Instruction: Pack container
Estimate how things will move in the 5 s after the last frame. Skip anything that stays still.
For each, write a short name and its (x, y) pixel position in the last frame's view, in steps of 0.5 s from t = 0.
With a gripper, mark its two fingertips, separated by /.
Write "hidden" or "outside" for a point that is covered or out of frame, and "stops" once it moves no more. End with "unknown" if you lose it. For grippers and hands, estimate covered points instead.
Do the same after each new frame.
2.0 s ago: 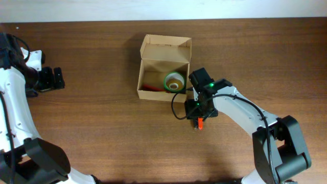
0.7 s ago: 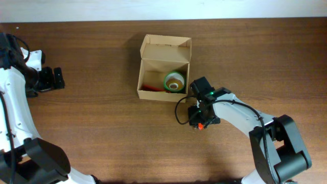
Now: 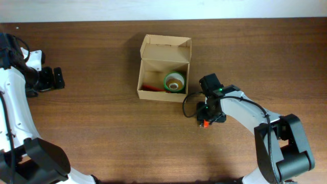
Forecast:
orange stapler: (204, 116) (206, 116) (207, 117) (219, 84) (221, 49) (200, 60) (178, 71) (160, 81) (156, 85) (154, 86) (153, 86)
robot's left gripper: (37, 91)/(65, 84) (37, 91)/(65, 84) (37, 91)/(65, 84) (37, 91)/(65, 84) (37, 91)/(65, 84) (37, 91)/(65, 84) (37, 91)/(65, 84) (37, 91)/(65, 84) (37, 91)/(65, 84) (37, 91)/(65, 84) (32, 98)/(62, 92)
robot's right gripper: (200, 118)/(212, 119) (206, 118)/(208, 118) (207, 118)/(209, 118) (215, 88)/(217, 88) (228, 42)/(230, 41) (193, 50)/(195, 48) (168, 73)/(169, 71) (167, 86)/(167, 84) (164, 93)/(165, 85) (162, 88)/(166, 75) (181, 49)/(194, 37)

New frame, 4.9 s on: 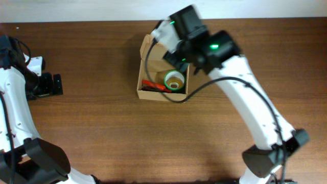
cardboard box with lid: (164, 70) (164, 70) (164, 70) (164, 70) (164, 70) (164, 70) (164, 70) (164, 70) (162, 67) (160, 65) (158, 62)
robot's left gripper: (33, 98)/(62, 92) (37, 81)/(64, 73) (55, 60)/(63, 58) (78, 40)/(78, 40) (121, 33)/(121, 33) (132, 49)/(132, 49) (142, 53)/(142, 53) (146, 55)/(146, 55) (146, 55)/(146, 55) (146, 50)/(146, 50) (146, 44)/(146, 44)
robot's right gripper: (171, 56)/(181, 43) (227, 38)/(241, 36) (232, 43)/(241, 44) (228, 40)/(228, 40) (212, 51)/(212, 51) (204, 52)/(204, 52) (192, 56)/(192, 56) (190, 61)/(190, 61) (182, 53)/(182, 53) stops

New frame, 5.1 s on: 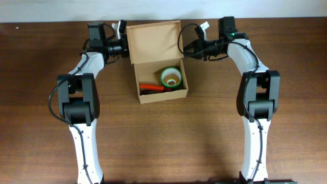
orange stapler: (152, 89) (153, 94) (154, 99) (154, 99) (153, 99) (153, 98) hidden hidden hidden hidden hidden
cardboard box with lid: (158, 61) (160, 67) (161, 73) (162, 74) (163, 75) (163, 84) (163, 89) stops
green tape roll: (171, 77) (173, 83) (174, 88) (174, 89) (175, 89) (174, 88) hidden hidden hidden hidden hidden
robot's left gripper: (146, 43)/(146, 43) (147, 51)/(147, 51) (147, 52)/(147, 52) (147, 46)/(147, 46) (148, 45)/(148, 45) (151, 45)/(151, 45) (150, 51)/(150, 51) (144, 61)/(144, 61) (140, 75)/(140, 75) (136, 93)/(136, 93) (142, 92)/(142, 92)
robot's right gripper: (180, 51)/(180, 51) (180, 49)/(180, 49) (181, 53)/(181, 53) (182, 55)/(182, 55) (183, 55)/(183, 55) (183, 58)/(183, 58) (186, 60)/(186, 60) (186, 65)/(186, 65) (197, 88)/(197, 88) (197, 87)/(197, 87) (190, 89)/(190, 89)

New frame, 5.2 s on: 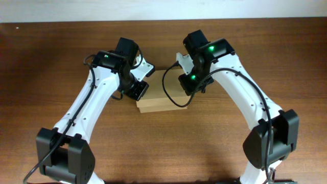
robot's left gripper: (141, 95)/(141, 95) (141, 102)/(141, 102) (140, 79)/(140, 79) (80, 36)/(86, 37) (35, 37)/(68, 38) stops
robot's right gripper: (186, 91)/(186, 91) (186, 100)/(186, 100) (185, 91)/(185, 91) (231, 42)/(231, 42) (243, 41)/(270, 42) (243, 41)/(270, 42) (243, 41)/(270, 42) outside (260, 55)/(297, 54) (268, 107)/(310, 107) (256, 102)/(292, 102)

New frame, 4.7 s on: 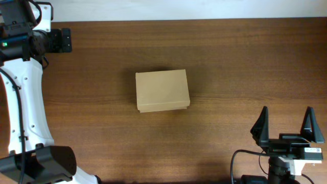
robot's left gripper: (35, 37)/(68, 38) (35, 37)/(68, 38) (35, 37)/(68, 38) (35, 37)/(68, 38) (35, 37)/(68, 38) (43, 28)/(78, 32) (77, 46)/(113, 56) (93, 97)/(122, 105) (97, 111)/(124, 118) (91, 111)/(119, 116) (88, 111)/(116, 115)
robot's right gripper: (266, 106)/(307, 106) (251, 102)/(285, 102) (243, 104)/(273, 104) (236, 110)/(264, 110) stops

